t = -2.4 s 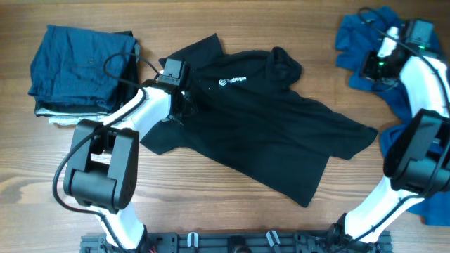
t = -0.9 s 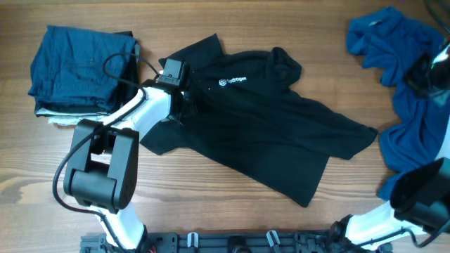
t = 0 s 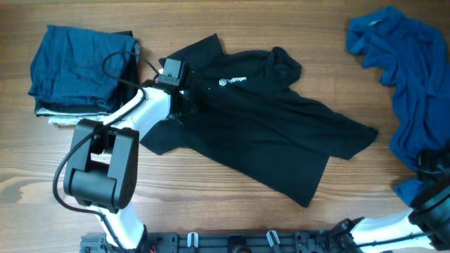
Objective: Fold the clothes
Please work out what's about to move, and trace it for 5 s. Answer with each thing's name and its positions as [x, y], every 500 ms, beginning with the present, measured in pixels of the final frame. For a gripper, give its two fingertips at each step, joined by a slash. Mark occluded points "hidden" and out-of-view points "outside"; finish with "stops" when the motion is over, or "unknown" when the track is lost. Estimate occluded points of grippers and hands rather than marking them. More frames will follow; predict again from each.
black polo shirt with white logo: [249, 118] [249, 118] [249, 118] [249, 118] [249, 118] [244, 114] [233, 105] [226, 97] stops
robot's left gripper: [182, 110]/[185, 109] [186, 55]/[188, 54] [198, 22]/[198, 22] [214, 38]/[214, 38] [215, 58]/[215, 58] [213, 60]/[213, 60] [158, 40]/[158, 40] outside [74, 22]/[94, 9] [85, 54]/[106, 41] [117, 61]/[139, 50]
robot's right gripper: [424, 178]/[424, 178] [431, 102]/[437, 133] [423, 93]/[430, 126] [423, 93]/[430, 126] [423, 93]/[430, 126] [423, 93]/[430, 126] [423, 93]/[430, 126] [424, 92]/[431, 125] [409, 77]/[415, 107] [299, 106]/[317, 117] [278, 176]/[290, 180]

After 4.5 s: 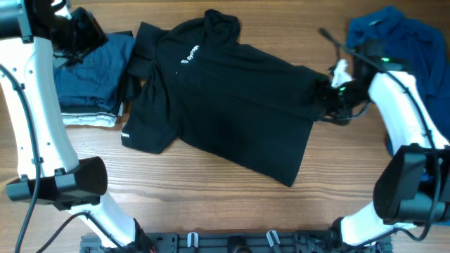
black polo shirt with white logo: [226, 97] [226, 97] [228, 98] [247, 106] [252, 108] [252, 108] [252, 108] [247, 116] [240, 126] stops
robot's left gripper: [85, 54]/[106, 41] [117, 61]/[139, 50] [122, 70]/[144, 60] [123, 70]/[145, 60] [142, 79]/[164, 72] [181, 145]/[181, 145] [174, 166]/[174, 166] [163, 197]/[163, 197] [147, 169]/[152, 165] [156, 44]/[163, 41] [172, 32]/[181, 28]
robot's right gripper: [299, 106]/[317, 117] [278, 176]/[290, 180] [284, 181]/[285, 182] [341, 186]/[341, 186] [355, 150]/[369, 165] [349, 116]/[353, 119] [334, 104]/[345, 112] [332, 95]/[349, 104] [347, 65]/[365, 73] [346, 65]/[362, 71] [337, 57]/[371, 66]

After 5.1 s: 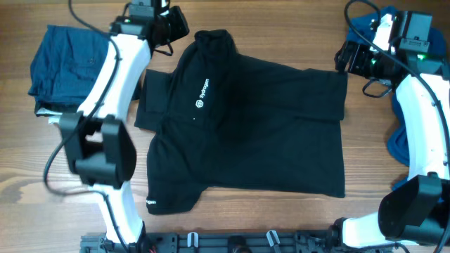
robot's left gripper: [178, 27]/[186, 24] [190, 33]/[199, 29] [196, 36]/[196, 36] [218, 42]/[220, 42] [214, 24]/[224, 24] [213, 34]/[222, 31] [206, 45]/[214, 42] [178, 63]/[178, 63] [173, 85]/[173, 85] [176, 71]/[176, 71] [179, 45]/[179, 45]

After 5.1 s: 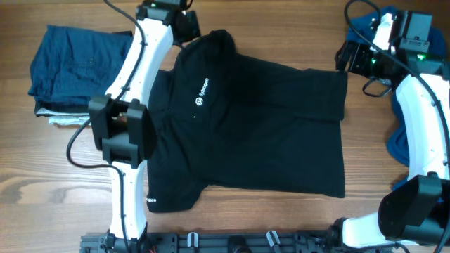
robot's left gripper: [186, 34]/[186, 34] [209, 47]/[209, 47] [203, 48]/[203, 48] [201, 47]/[201, 47] [186, 42]/[186, 42] [189, 12]/[189, 12] [202, 44]/[202, 44] [200, 46]/[200, 46] [176, 40]/[176, 40] [185, 43]/[185, 43] [188, 49]/[188, 49]
robot's right gripper: [338, 55]/[371, 64] [328, 73]/[348, 79] [326, 75]/[346, 78] [331, 76]/[344, 78] [343, 58]/[344, 58] [330, 59]/[361, 65] [321, 64]/[329, 65] [316, 70]/[327, 72] [310, 66]/[335, 70] [339, 55]/[339, 55] [338, 59]/[338, 59]

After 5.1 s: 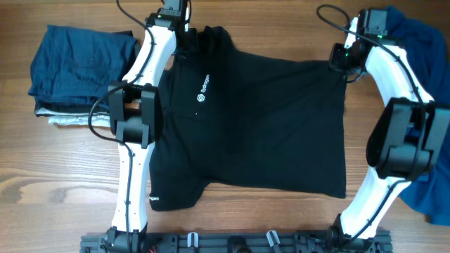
robot's left gripper: [187, 48]/[187, 48] [164, 46]/[164, 46] [173, 43]/[173, 43] [191, 34]/[191, 34] [190, 36]/[190, 36] [185, 33]/[185, 33] outside [152, 32]/[152, 32] [177, 80]/[181, 80] [175, 105]/[183, 104] [157, 106]/[164, 104]
robot's right gripper: [336, 65]/[336, 65] [334, 67]/[335, 68] [332, 56]/[334, 56] [318, 60]/[319, 60] [325, 60]/[325, 60] [326, 54]/[335, 54] [336, 30]/[355, 32] [350, 71]/[367, 78] [340, 144]/[355, 156] [322, 176]/[334, 189] [318, 173]/[328, 188]

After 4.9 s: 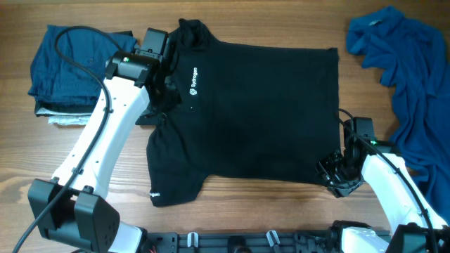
black polo shirt with white logo: [238, 115] [238, 115] [238, 115] [238, 115] [238, 115] [238, 115] [238, 115] [238, 115] [238, 114] [238, 109] [239, 99]
robot's left gripper: [157, 106]/[164, 104] [157, 106]/[164, 104] [159, 106]/[165, 104] [165, 142]/[169, 140] [149, 193]/[173, 183] [154, 195]/[177, 181] [149, 209]/[171, 186] [155, 208]/[174, 187] [170, 200]/[170, 200] [157, 182]/[157, 182] [158, 139]/[158, 139]
robot's right gripper: [318, 173]/[328, 187] [320, 175]/[331, 190] [323, 177]/[324, 177] [323, 177]/[323, 177] [323, 176]/[323, 177] [323, 176]/[323, 177] [323, 176]/[323, 176] [322, 175]/[323, 176] [321, 175]/[321, 176] [329, 162]/[329, 163] [333, 143]/[334, 143]

